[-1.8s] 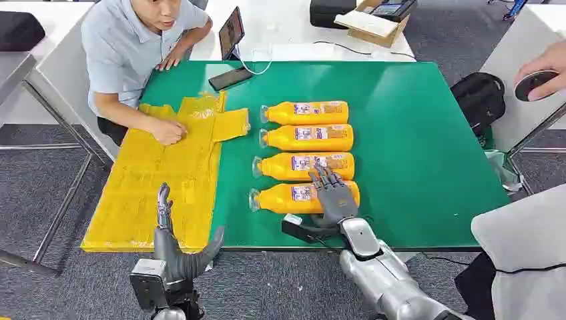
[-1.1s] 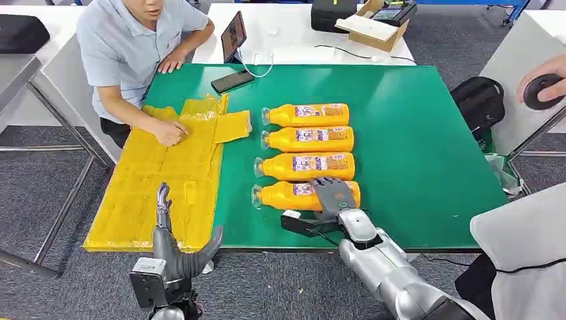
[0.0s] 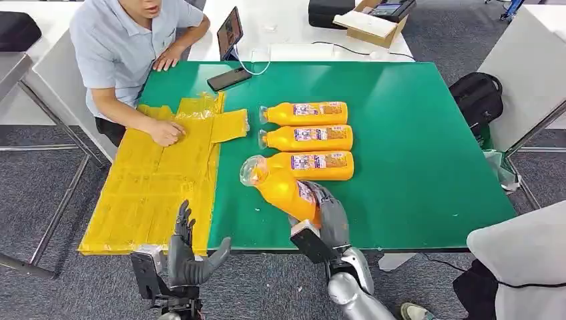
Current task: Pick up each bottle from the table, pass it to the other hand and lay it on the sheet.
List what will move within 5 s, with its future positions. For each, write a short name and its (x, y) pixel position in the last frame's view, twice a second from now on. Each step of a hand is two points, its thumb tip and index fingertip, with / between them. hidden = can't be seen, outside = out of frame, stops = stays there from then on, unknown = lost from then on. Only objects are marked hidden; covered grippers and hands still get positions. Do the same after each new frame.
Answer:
orange detergent bottle: (283, 190) (232, 204) (208, 221) (209, 224) (204, 213) (198, 200) (193, 186) (189, 187) (185, 189) stops
orange detergent bottle: (305, 165) (305, 165) (305, 165) (305, 165) (305, 165) (305, 165) (305, 165) (305, 165) (305, 165) (305, 165) (308, 183)
left robot hand: (228, 238)/(187, 201) (241, 235)/(201, 200) (243, 237)/(210, 194) (240, 235)/(216, 199) (227, 226)/(206, 192) (212, 215)/(191, 182) (196, 203)/(177, 171) (197, 194)/(167, 159) (197, 185)/(157, 147) (176, 167)/(118, 138) (171, 189)/(104, 158)
right robot hand: (293, 221)/(302, 182) (250, 235)/(251, 193) (232, 248)/(228, 207) (227, 251)/(223, 208) (238, 253)/(240, 202) (253, 254)/(262, 193) (268, 255)/(284, 185) (258, 267)/(269, 195) (247, 279)/(254, 206) (235, 292)/(241, 214) (291, 249)/(296, 189)
human hand on the left: (184, 131)/(180, 137) (185, 132)/(180, 138) (185, 132)/(180, 138) (185, 132)/(180, 138) (185, 131)/(180, 138) (184, 131)/(180, 137) (184, 131)/(180, 137) (182, 130)/(179, 138) (180, 128)/(178, 139) (200, 133)/(197, 142) (243, 160)/(239, 174)

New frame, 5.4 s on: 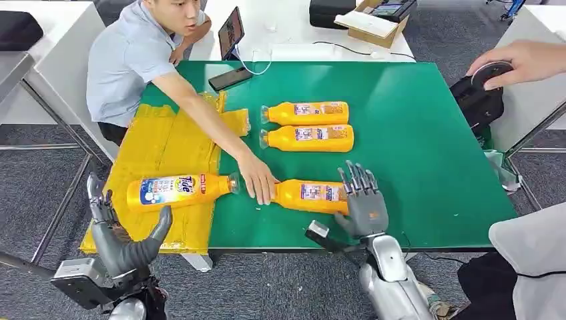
orange detergent bottle: (181, 190) (181, 190) (166, 140) (173, 103) stops
orange detergent bottle: (310, 196) (311, 191) (310, 187) (309, 185) (304, 177) (267, 184) (215, 215) (208, 224) (195, 217) (194, 213) (193, 210)
left robot hand: (167, 207)/(93, 174) (193, 204)/(130, 169) (203, 203)/(143, 165) (209, 201)/(150, 161) (219, 216)/(172, 177) (236, 233)/(196, 195) (243, 234)/(204, 191) (242, 234)/(212, 187) (229, 226)/(209, 199) (211, 224)/(198, 195) (193, 221)/(187, 191)
right robot hand: (336, 216)/(341, 169) (324, 210)/(346, 165) (325, 205)/(340, 171) (324, 202)/(338, 169) (318, 201)/(332, 170) (287, 217)/(297, 178) (250, 243)/(246, 197) (239, 253)/(231, 206) (228, 270)/(225, 209) (250, 261)/(253, 207) (272, 253)/(281, 206)
human hand on the left: (277, 182)/(272, 200) (205, 169)/(195, 191) (180, 128)/(169, 147) (184, 83)/(180, 103) (136, 116)/(131, 127) (138, 125)/(132, 134) (138, 125)/(132, 134) (140, 131)/(135, 139) stops
human hand with controller: (485, 87)/(467, 74) (468, 103)/(452, 92) (461, 118)/(448, 107) (473, 110)/(457, 108) (538, 52)/(512, 58) outside outside outside outside outside (469, 176)/(448, 186)

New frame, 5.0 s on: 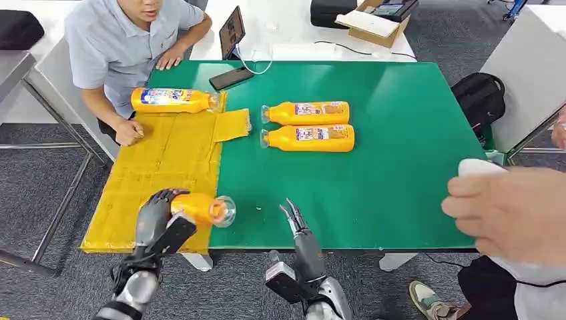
orange detergent bottle: (193, 210) (191, 198) (193, 191) (206, 201) (207, 199) (204, 197) (184, 190) (173, 158) (166, 128) (164, 125) (164, 123)
orange detergent bottle: (308, 138) (308, 138) (308, 138) (308, 138) (315, 142) (320, 183) (319, 194) (317, 190) (314, 186) (298, 179) (264, 184)
left robot hand: (193, 221)/(187, 191) (197, 211)/(193, 175) (206, 208)/(202, 165) (221, 220)/(202, 169) (172, 199)/(122, 162) (171, 207)/(117, 167) (187, 201)/(137, 163) (199, 197)/(151, 158) (207, 197)/(161, 156) (217, 209)/(173, 168) (237, 231)/(201, 185)
right robot hand: (272, 253)/(281, 206) (268, 258)/(273, 208) (265, 261)/(267, 210) (267, 256)/(273, 207) (289, 242)/(305, 189) (332, 213)/(348, 168) (331, 211)/(344, 167) (326, 206)/(337, 168) (323, 199)/(333, 170) (313, 196)/(319, 169) (273, 213)/(286, 178)
human hand on the left: (143, 132)/(138, 138) (127, 132)/(121, 137) (118, 133)/(112, 138) (165, 135)/(161, 143) (279, 137)/(279, 153) (281, 182)/(282, 197) (237, 189)/(229, 204) (207, 153)/(202, 173) (174, 131)/(174, 150) (128, 179)/(120, 185) (140, 176)/(133, 184)
human hand with controller: (469, 176)/(448, 186) (511, 127)/(492, 137) (549, 89)/(532, 100) (563, 82)/(553, 92) (544, 27)/(525, 12) (500, 58)/(478, 46) (467, 94)/(447, 82) (464, 106)/(446, 95) (484, 96)/(463, 89) (555, 41)/(529, 54) outside

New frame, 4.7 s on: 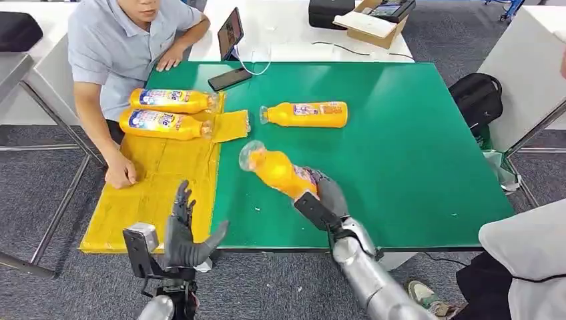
orange detergent bottle: (283, 174) (252, 190) (214, 224) (212, 222) (173, 209) (164, 196) (173, 195) (182, 195) (186, 194) stops
orange detergent bottle: (306, 113) (306, 113) (306, 113) (306, 113) (306, 113) (306, 113) (306, 113) (306, 113) (306, 113) (315, 136) (311, 180)
left robot hand: (227, 222)/(186, 180) (243, 237)/(210, 187) (244, 239)/(213, 186) (241, 234)/(221, 202) (203, 212)/(173, 188) (179, 215)/(149, 184) (190, 206)/(175, 175) (202, 204)/(198, 166) (208, 200)/(181, 153) (160, 188)/(107, 156) (151, 187)/(90, 162)
right robot hand: (299, 202)/(305, 169) (256, 221)/(272, 185) (235, 253)/(232, 212) (232, 254)/(225, 204) (237, 270)/(237, 206) (256, 264)/(256, 209) (254, 265)/(251, 212) (252, 265)/(247, 215) (253, 267)/(249, 217) (277, 242)/(288, 191) (312, 216)/(325, 169)
human hand on the left: (134, 179)/(127, 185) (144, 175)/(137, 183) (144, 175)/(137, 183) (143, 175)/(136, 183) (140, 171)/(133, 183) (114, 182)/(104, 190) (116, 183)/(106, 190) (116, 183)/(106, 190) (202, 140)/(195, 150) (283, 145)/(278, 160) (278, 173)/(273, 194)
human hand with controller: (565, 53)/(562, 71) outside outside outside outside (486, 149)/(470, 157) (494, 112)/(476, 121) (520, 76)/(503, 85) (564, 46)/(556, 56) (539, 40)/(521, 32) (487, 63)/(465, 50)

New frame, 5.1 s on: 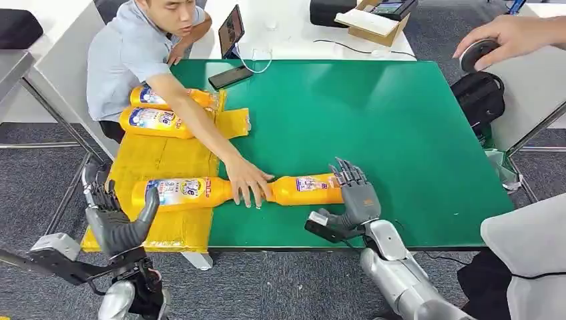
orange detergent bottle: (187, 193) (168, 176) (167, 166) (165, 156) (164, 151) stops
orange detergent bottle: (310, 189) (307, 190) (305, 187) (303, 184) (299, 173) (259, 190) (210, 221) (217, 217) (215, 210) (199, 202) (184, 194)
left robot hand: (153, 187)/(90, 163) (183, 182)/(123, 156) (196, 182)/(140, 151) (209, 181)/(158, 146) (220, 208)/(176, 174) (238, 237)/(201, 201) (249, 243)/(217, 192) (248, 240)/(224, 203) (239, 232)/(209, 208) (218, 221)/(196, 193) (196, 210)/(184, 178)
right robot hand: (319, 211)/(331, 165) (324, 206)/(337, 163) (323, 202)/(335, 166) (322, 199)/(334, 169) (310, 205)/(327, 174) (277, 228)/(288, 191) (248, 255)/(242, 210) (239, 256)/(235, 207) (235, 263)/(233, 206) (237, 267)/(234, 214) (238, 270)/(234, 223)
human hand on the left: (274, 178)/(270, 199) (211, 174)/(198, 187) (170, 180)/(159, 192) (130, 187)/(119, 197) (114, 190)/(105, 198) stops
human hand with controller: (476, 68)/(455, 56) (446, 91)/(427, 81) (459, 85)/(439, 80) (473, 79)/(450, 79) (527, 69)/(509, 80) outside outside outside outside outside (460, 140)/(439, 150)

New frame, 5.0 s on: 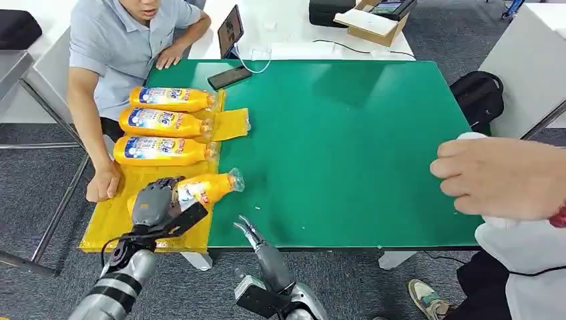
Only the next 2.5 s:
left robot hand: (196, 210)/(184, 178) (200, 206)/(187, 171) (211, 214)/(195, 164) (210, 218)/(180, 171) (209, 223)/(165, 178) (208, 225)/(156, 183)
right robot hand: (238, 270)/(234, 223) (237, 270)/(231, 223) (239, 270)/(234, 225) (267, 256)/(281, 209) (295, 241)/(328, 194) (311, 232)/(356, 185)
human hand on the left: (115, 191)/(105, 198) (115, 191)/(105, 198) (115, 191)/(105, 198) (146, 129)/(142, 139) (178, 67)/(179, 79) (196, 30)/(202, 43)
human hand with controller: (460, 140)/(439, 150) (538, 97)/(517, 108) outside outside outside outside

